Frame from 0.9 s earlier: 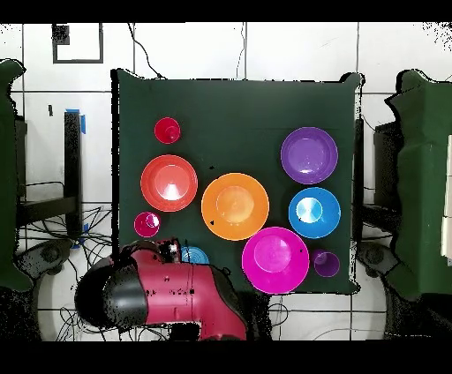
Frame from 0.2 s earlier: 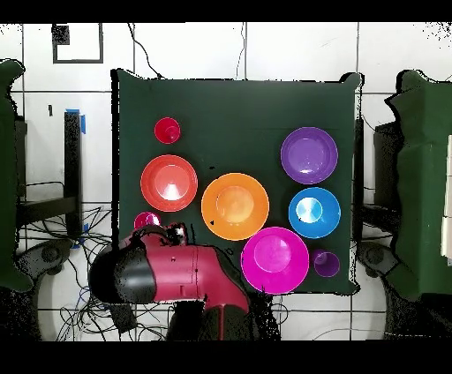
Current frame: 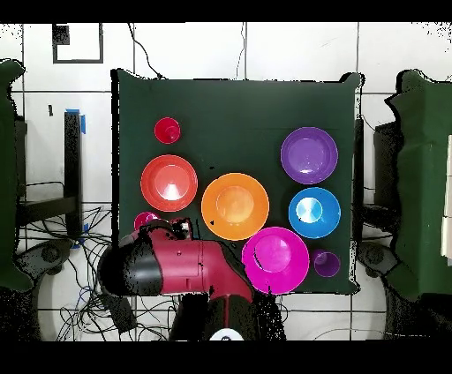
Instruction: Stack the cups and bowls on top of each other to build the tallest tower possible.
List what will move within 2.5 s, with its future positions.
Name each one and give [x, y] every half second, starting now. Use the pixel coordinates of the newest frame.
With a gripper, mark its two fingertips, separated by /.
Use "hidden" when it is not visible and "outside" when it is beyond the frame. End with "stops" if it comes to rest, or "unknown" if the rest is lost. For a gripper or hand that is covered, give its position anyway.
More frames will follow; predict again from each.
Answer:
gripper: [168, 222]/[184, 219] [185, 210]/[200, 208] [202, 193]/[218, 192] [210, 179]/[225, 177] [207, 176]/[221, 174] [205, 173]/[220, 172]

